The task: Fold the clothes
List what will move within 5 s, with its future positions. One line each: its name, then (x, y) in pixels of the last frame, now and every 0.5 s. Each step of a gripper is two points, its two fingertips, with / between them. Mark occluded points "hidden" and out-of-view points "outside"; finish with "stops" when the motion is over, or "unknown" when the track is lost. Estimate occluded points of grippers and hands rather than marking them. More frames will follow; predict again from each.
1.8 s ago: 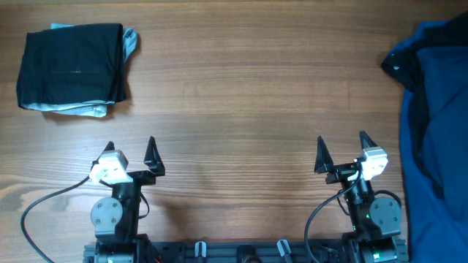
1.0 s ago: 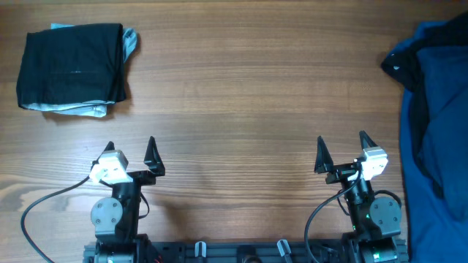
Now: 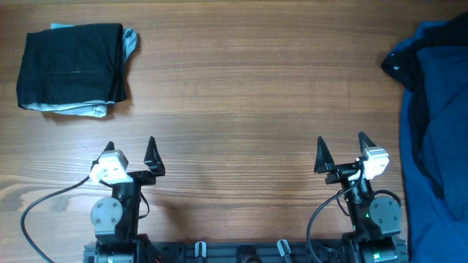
dark blue shorts: (448, 124) (448, 124) (448, 124) (448, 124) (450, 125) (455, 124) (390, 118) (326, 113) (262, 107) stops
robot's right gripper: (321, 138)/(358, 133) (378, 102)/(434, 93) outside (432, 44)/(457, 51) (423, 58)/(435, 60) (447, 40)/(448, 41) (223, 54)/(226, 53) (241, 63)/(274, 52) (310, 100)/(316, 98) (325, 92)/(328, 91) (323, 86)/(329, 86)

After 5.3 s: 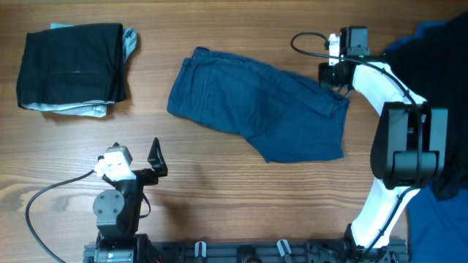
dark blue shorts: (262, 107) (262, 105) (262, 104) (265, 95) stops
robot's left gripper: (119, 144)/(155, 139) (119, 143)/(155, 139) (119, 143)/(155, 139) (121, 143)/(157, 139) (121, 143)/(157, 139) (121, 143)/(157, 139) (111, 119)/(150, 111) (165, 63)/(180, 60) (174, 72)/(192, 71) (182, 63)/(182, 63) (194, 78)/(194, 78)
robot's right gripper: (322, 78)/(335, 77) (322, 91)/(337, 89) (326, 84)/(326, 84) (316, 64)/(339, 60) (308, 75)/(323, 68) (300, 74)/(300, 74) (301, 71)/(301, 71) (301, 71)/(301, 71) (301, 71)/(301, 71) (301, 71)/(301, 71) (310, 89)/(310, 89)

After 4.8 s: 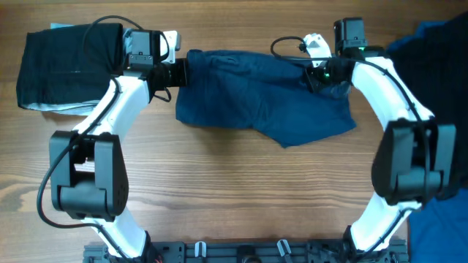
dark blue shorts: (265, 96) (271, 100) (266, 78) (259, 61) (255, 58) (260, 74) (262, 91) (265, 115) (268, 129) (264, 121) (260, 114)
robot's left gripper: (188, 71)/(188, 71) (204, 91)/(204, 91) (207, 72)/(207, 72) (177, 54)/(177, 54) (179, 36)/(179, 36) (177, 87)/(177, 87) (187, 124)/(187, 124) (208, 186)/(210, 185) (210, 166)/(215, 166) (195, 152)/(195, 152) (183, 104)/(183, 104)
robot's right gripper: (303, 79)/(303, 79) (306, 99)/(306, 99) (297, 71)/(298, 71) (291, 54)/(291, 54) (300, 51)/(300, 51) (316, 98)/(316, 98) (318, 140)/(318, 140) (317, 154)/(338, 155) (313, 125)/(339, 125) (308, 118)/(342, 119) (304, 75)/(338, 74)

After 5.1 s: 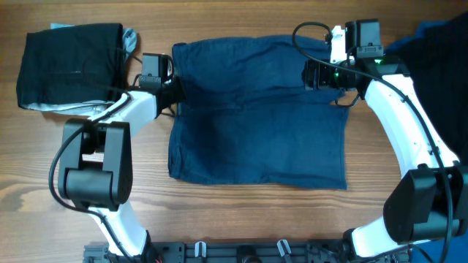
robot's left gripper: (178, 90)/(178, 90) (195, 80)/(197, 80) (221, 104)/(225, 103) (213, 101)/(213, 101) (212, 104)/(212, 104) (205, 116)/(205, 116) stops
robot's right gripper: (304, 75)/(338, 74) (303, 74)/(338, 73) (294, 111)/(295, 111) (330, 115)/(331, 115) (276, 103)/(276, 103) (267, 122)/(267, 122) (328, 124)/(328, 124) (332, 49)/(332, 49) (312, 52)/(314, 53) (311, 51)/(311, 51) (317, 38)/(317, 39)

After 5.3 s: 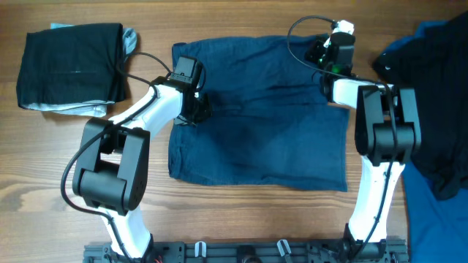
robot's left gripper: (201, 117)/(203, 117) (201, 117)/(203, 117) (201, 117)/(203, 116) (201, 117)/(204, 116) (201, 117)/(203, 116) (201, 117)/(203, 116) (201, 117)/(203, 116) (201, 117)/(203, 116) (188, 88)/(205, 84) (153, 129)/(191, 120) (154, 139)/(191, 130)
robot's right gripper: (316, 39)/(316, 39) (320, 34)/(320, 34) (327, 12)/(327, 12) (285, 41)/(285, 41) (288, 48)/(288, 48) (291, 50)/(291, 50) (289, 34)/(289, 33) (329, 28)/(330, 28) (369, 35)/(383, 38) (331, 163)/(349, 174) (330, 174)/(353, 200)

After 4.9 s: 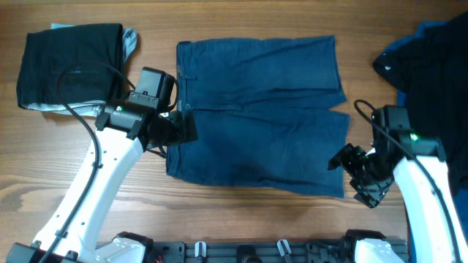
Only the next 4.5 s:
dark blue shorts: (258, 115) (258, 115) (258, 115) (258, 114) (259, 114) (259, 114) (259, 114) (259, 111) (261, 94) (262, 83)
robot's left gripper: (154, 139)/(191, 130) (154, 139)/(191, 131) (153, 140)/(191, 131) (153, 140)/(191, 131) (161, 150)/(193, 140) (170, 189)/(194, 174) (169, 184)/(187, 169) (177, 175)/(177, 175) (173, 137)/(173, 137) (177, 85)/(178, 85)
robot's right gripper: (330, 170)/(354, 196) (328, 175)/(342, 194) (332, 169)/(345, 184) (327, 184)/(341, 201) (329, 183)/(331, 186) (328, 181)/(331, 184) (328, 180)/(331, 185) (331, 181)/(331, 181) (345, 137)/(346, 137) (344, 74)/(344, 74)

